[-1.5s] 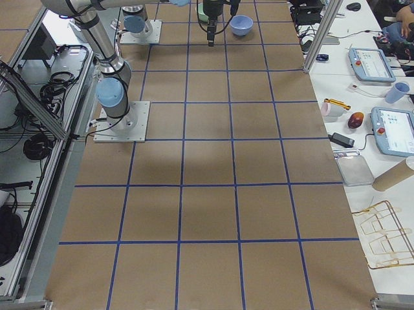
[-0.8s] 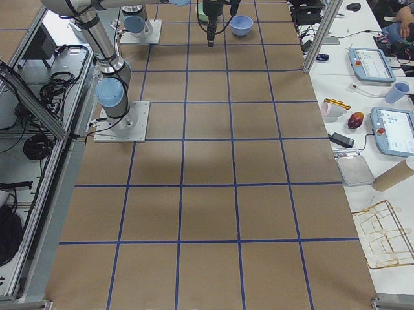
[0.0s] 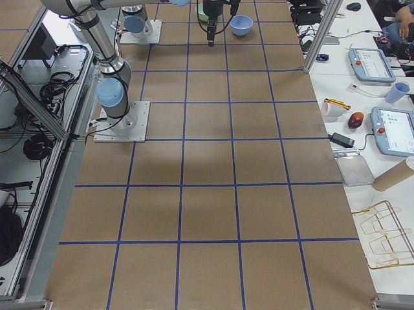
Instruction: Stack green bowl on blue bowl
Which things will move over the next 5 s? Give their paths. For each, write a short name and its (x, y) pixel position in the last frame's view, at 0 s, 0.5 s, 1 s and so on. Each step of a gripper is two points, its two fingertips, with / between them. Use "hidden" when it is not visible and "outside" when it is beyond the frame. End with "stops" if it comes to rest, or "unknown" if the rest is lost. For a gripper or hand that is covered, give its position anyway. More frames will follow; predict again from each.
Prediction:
robot's left gripper: outside outside outside outside outside outside outside outside/(206, 2) (204, 3)/(203, 7) (202, 5)/(201, 10) (201, 7)/(200, 12)

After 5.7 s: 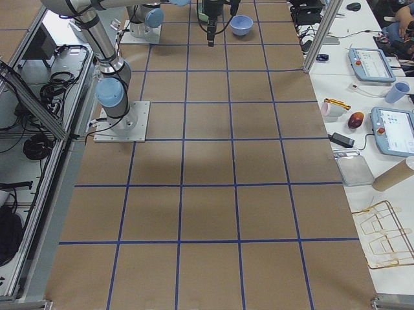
green bowl: (208, 12) (207, 12) (206, 11) hidden hidden hidden hidden (237, 2) (244, 7) (245, 10) (244, 14)
robot's left gripper: (200, 10)/(200, 14) (200, 13)/(200, 14) (201, 12)/(201, 13) (203, 8)/(203, 8) (208, 1)/(208, 2) outside outside (231, 5)/(231, 5) (236, 8)/(236, 8) stops

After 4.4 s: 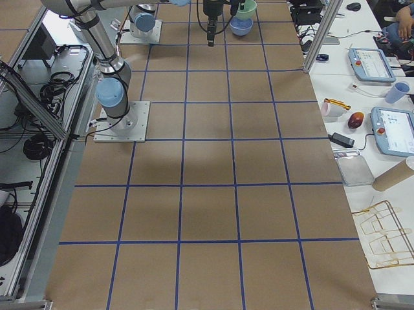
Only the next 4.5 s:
green bowl: (245, 9) (244, 13) (243, 18) (242, 21) stops
robot's left gripper: (238, 10)/(238, 10) (237, 11)/(237, 11) (237, 12)/(237, 12) (236, 11)/(238, 13) (235, 4)/(237, 7) outside/(235, 4) outside outside stops

